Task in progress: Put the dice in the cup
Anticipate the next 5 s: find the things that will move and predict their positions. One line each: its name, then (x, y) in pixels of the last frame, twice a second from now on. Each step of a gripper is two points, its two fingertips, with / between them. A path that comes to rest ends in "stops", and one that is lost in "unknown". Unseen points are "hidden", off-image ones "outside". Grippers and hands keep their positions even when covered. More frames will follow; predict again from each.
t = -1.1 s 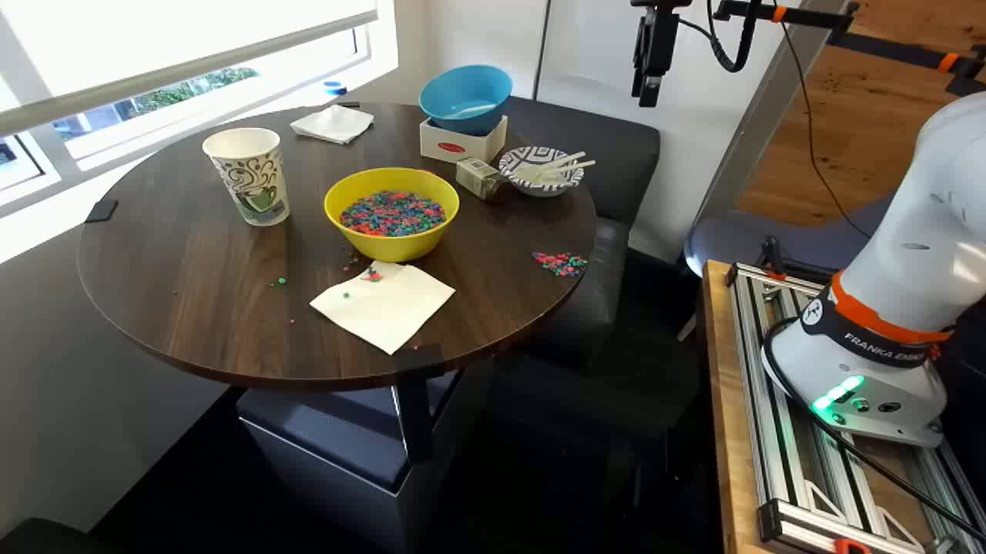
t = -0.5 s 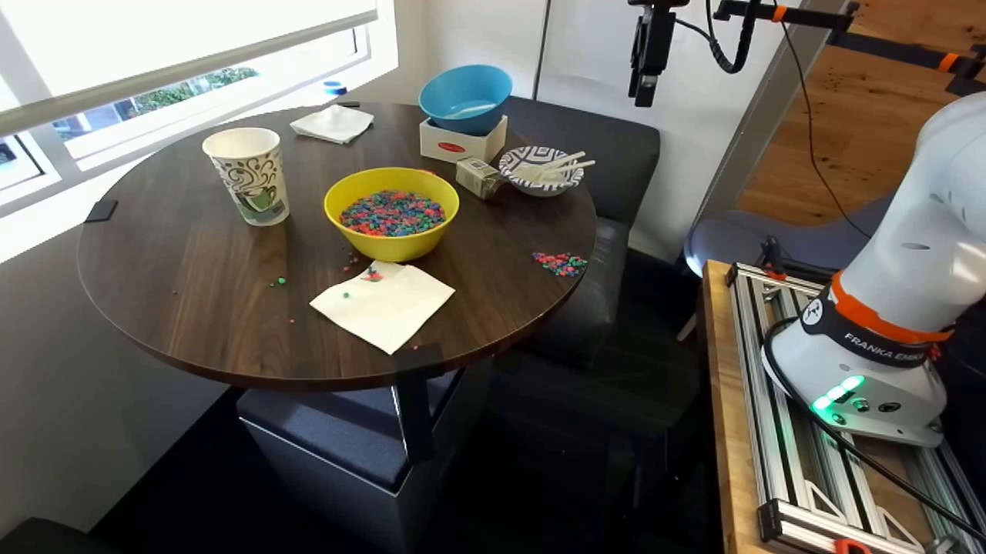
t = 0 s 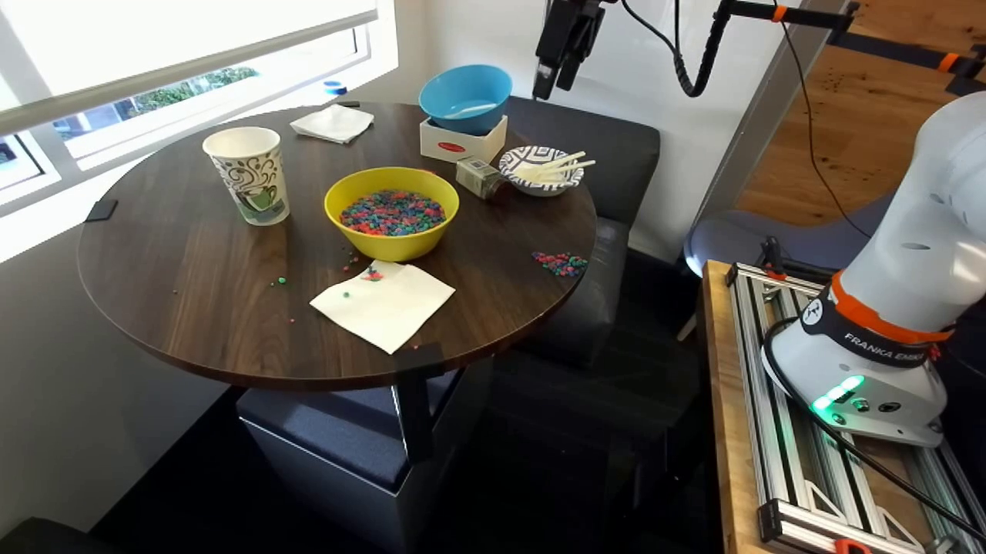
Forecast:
gripper: (561, 89)/(540, 99) (550, 89)/(526, 103) (519, 87)/(500, 103) (485, 95)/(469, 109) (485, 93)/(468, 108) (457, 95)/(434, 110) (446, 121)/(423, 141) (445, 138)/(423, 160) (448, 150)/(427, 173) (444, 155)/(423, 180) (439, 155)/(420, 180)

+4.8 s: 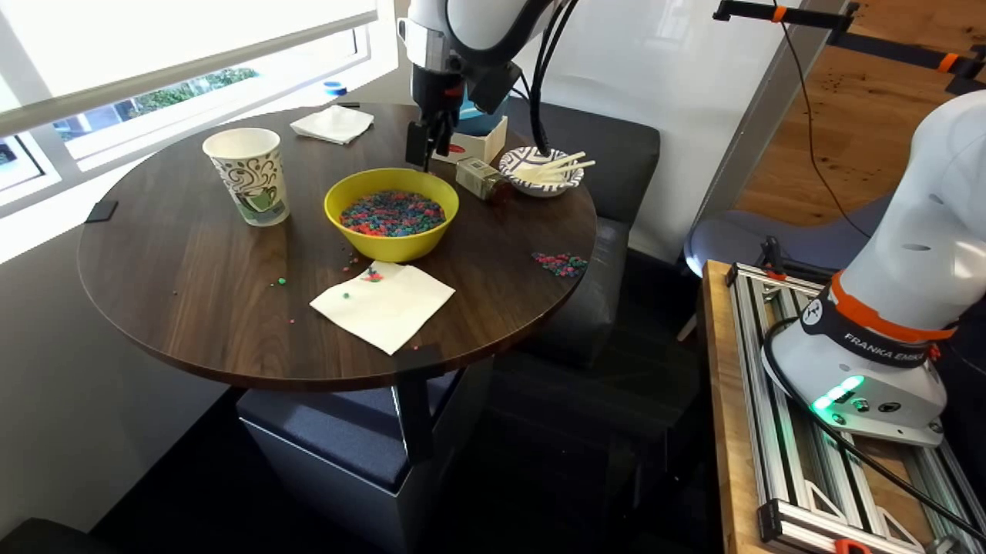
small wooden dice: hidden hidden hidden hidden hidden (382, 112) (339, 68) (281, 69) (240, 81) (240, 129) hidden
gripper: (441, 155)/(422, 181) (437, 155)/(416, 179) (438, 166)/(417, 189) (427, 178)/(417, 189) (425, 178)/(417, 186) (377, 96)/(368, 99) (368, 77)/(360, 80) (251, 62)/(239, 70) (236, 75)/(223, 88) (235, 80)/(211, 103) (275, 57)/(237, 88)

